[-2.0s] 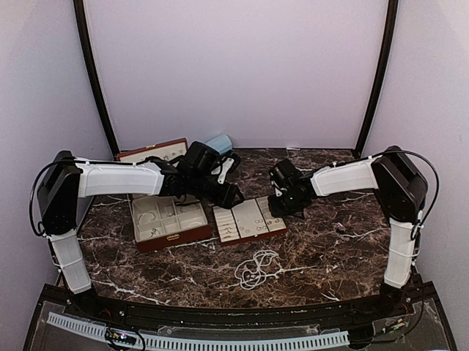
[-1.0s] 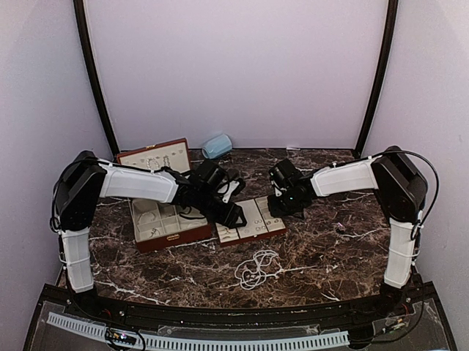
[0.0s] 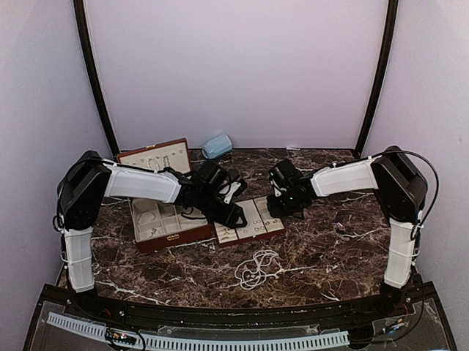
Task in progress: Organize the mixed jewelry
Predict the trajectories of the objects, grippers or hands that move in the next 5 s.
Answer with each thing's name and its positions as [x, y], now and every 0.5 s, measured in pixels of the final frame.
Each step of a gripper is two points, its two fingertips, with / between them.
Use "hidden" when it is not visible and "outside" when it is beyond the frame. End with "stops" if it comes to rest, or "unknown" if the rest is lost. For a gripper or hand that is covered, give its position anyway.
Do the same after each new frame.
robot's left gripper: [235, 221]/[246, 225] [238, 223]/[248, 228] [239, 224]/[250, 230] [242, 224]/[252, 231] [224, 195]/[237, 200] [197, 175]/[210, 178] stops
robot's right gripper: [271, 212]/[275, 212] [270, 212]/[275, 212] [270, 212]/[275, 212] [270, 212]/[275, 212] [267, 204]/[281, 202] [240, 206]/[250, 203] [236, 223]/[244, 220] [235, 225]/[241, 223] stops

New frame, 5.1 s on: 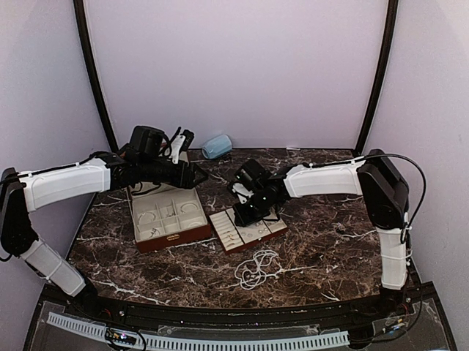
robot's left gripper: [195, 174]/[207, 176] [195, 174]/[207, 177] [196, 174]/[208, 176] [195, 175]/[208, 178] [197, 177]/[208, 180] [199, 187]/[210, 188] [227, 186]/[234, 191] [236, 184]/[240, 186] [237, 184]/[238, 185] stops
robot's right gripper: [236, 224]/[239, 223] [237, 225]/[240, 224] [237, 224]/[239, 224] [232, 222]/[234, 222] [233, 216]/[234, 216] [234, 192]/[236, 192] [238, 175]/[240, 175] [235, 175]/[237, 175] stops

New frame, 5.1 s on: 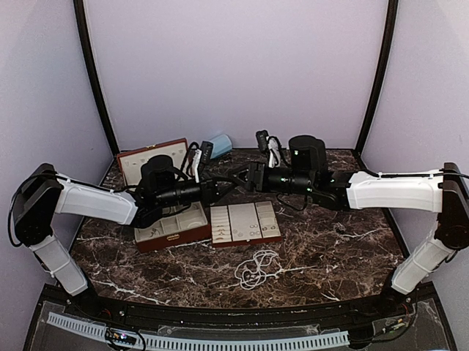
small silver stud earring: hidden [238, 188] [236, 187] [236, 188] [236, 188] [235, 189] [235, 191] [238, 194] [238, 209] [235, 221] [235, 222]
robot's left gripper: [237, 183]/[237, 183] [238, 191]/[238, 191] [237, 190]/[238, 190] [239, 191]/[239, 191] [238, 191]/[239, 192] [239, 192]/[239, 192] [237, 190]/[241, 195] [216, 195]/[228, 211] [172, 158]/[185, 162] [151, 154]/[163, 154] [150, 154]/[162, 155]
robot's right gripper: [229, 175]/[239, 177] [236, 175]/[244, 178] [239, 178]/[244, 182] [237, 185]/[241, 189] [236, 186]/[239, 188] [234, 187]/[236, 188] [235, 188]/[235, 189] [242, 187]/[242, 187] [239, 211]/[240, 211] [235, 218]/[235, 218] [235, 220]/[236, 220]

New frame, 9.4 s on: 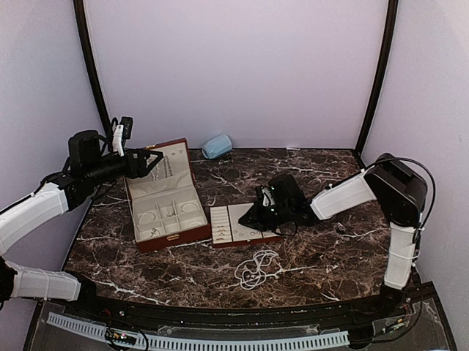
small silver stud earring: [320, 257] [320, 257] [320, 257] [320, 257] [320, 257] [320, 257] [320, 257] [320, 257] [319, 255] [315, 249] [293, 219]
robot's left gripper: [149, 154]/[161, 155] [149, 154]/[161, 155] [149, 153]/[161, 154] [148, 153]/[160, 154] [143, 152]/[156, 153] [139, 154]/[153, 155] [137, 154]/[151, 155] [136, 153]/[151, 154] [135, 153]/[150, 154] [136, 154]/[150, 155] [156, 158]/[169, 162]
robot's right gripper: [240, 222]/[242, 223] [240, 221]/[243, 222] [239, 223]/[242, 223] [239, 223]/[242, 223] [240, 202]/[250, 202] [294, 220]/[304, 220] [320, 255]/[329, 258] [320, 252]/[325, 255] [322, 252]/[324, 253] [320, 248]/[320, 248] [294, 215]/[294, 215]

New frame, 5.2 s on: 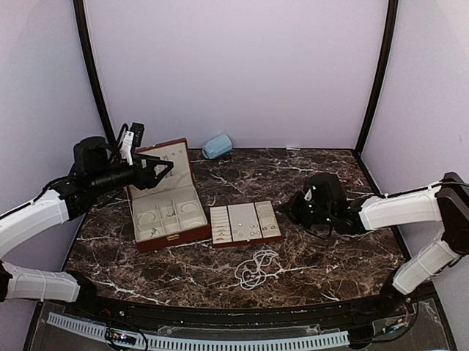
small silver stud earring: [278, 211] [244, 217] [237, 220] [241, 221] [242, 221] stops
robot's right gripper: [279, 208]/[279, 208] [244, 214]/[244, 214] [238, 218]/[238, 218] [243, 218]/[243, 218] [244, 218]/[244, 218] [243, 217]/[243, 217] [244, 219]/[244, 219] [244, 219]/[244, 219] [244, 219]/[244, 219] [246, 219]/[247, 220] [245, 220]/[248, 221]

